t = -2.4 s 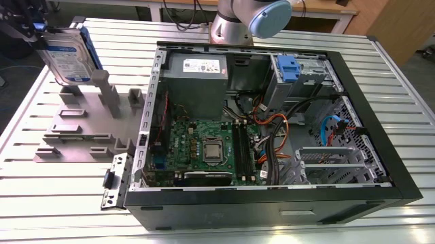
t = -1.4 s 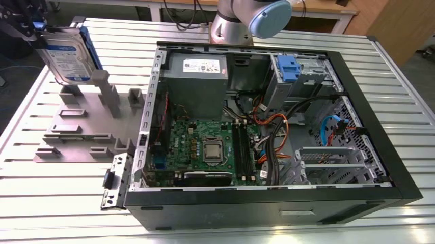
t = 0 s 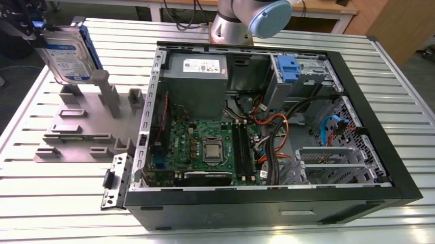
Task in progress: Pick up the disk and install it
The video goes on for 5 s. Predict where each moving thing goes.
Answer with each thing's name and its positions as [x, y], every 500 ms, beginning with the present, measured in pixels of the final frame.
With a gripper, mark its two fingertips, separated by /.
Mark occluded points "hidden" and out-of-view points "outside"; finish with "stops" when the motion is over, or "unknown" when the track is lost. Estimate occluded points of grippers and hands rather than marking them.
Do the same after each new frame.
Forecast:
hard disk in blue caddy: [69, 56] [69, 56] [69, 55] [69, 55] [68, 54] [68, 53] [67, 52] [67, 51] [66, 50] stops
gripper: [48, 39]/[43, 47] [48, 38]/[43, 47] [48, 38]/[43, 47] [48, 38]/[43, 46] [47, 37]/[42, 45] [47, 36]/[41, 45] [46, 35]/[41, 44] [46, 34]/[40, 42] [45, 32]/[39, 41] [44, 31]/[38, 39] [43, 29]/[37, 37]

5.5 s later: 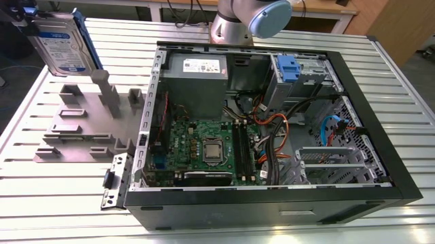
hard disk in blue caddy: [65, 45] [64, 44] [63, 42] [63, 41] [63, 40] [62, 39] [62, 38] stops
gripper: [42, 27]/[36, 36] [40, 26]/[35, 34] [39, 24]/[34, 32] [39, 22]/[33, 30] [38, 21]/[32, 30] [38, 21]/[32, 29] [37, 20]/[31, 28] [36, 19]/[30, 27] stops

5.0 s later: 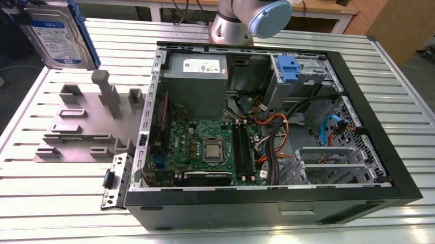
gripper: [35, 16]/[29, 25] [35, 15]/[28, 24] [34, 15]/[28, 23] [34, 14]/[27, 22] [33, 13]/[27, 21] [33, 13]/[27, 21] [32, 12]/[26, 20] [32, 11]/[26, 20] stops

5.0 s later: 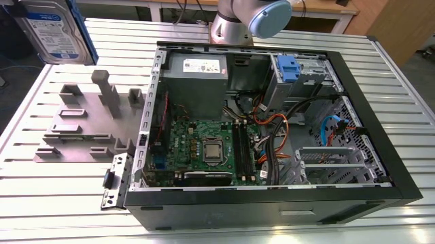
hard disk in blue caddy: [58, 30] [57, 29] [57, 28] [56, 26] [56, 26] [55, 25] stops
gripper: [31, 9]/[24, 17] [30, 8]/[23, 16] [29, 6]/[22, 14] [28, 5]/[22, 13] [28, 4]/[21, 12] [27, 3]/[20, 11] [27, 2]/[20, 10] [26, 1]/[19, 9] stops

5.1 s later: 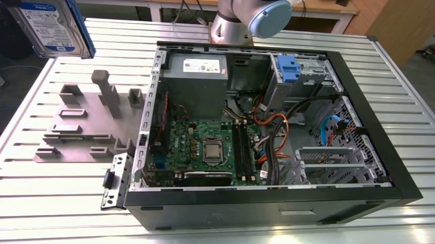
hard disk in blue caddy: [54, 22] [54, 21] [54, 20] [53, 19] [53, 18] [52, 18] [52, 17] [51, 16] [51, 14] stops
gripper: outside/[18, 7] outside/[17, 6] outside/[17, 5] outside/[16, 5] outside/[15, 3] outside/[15, 2] outside/[14, 1] outside outside stops

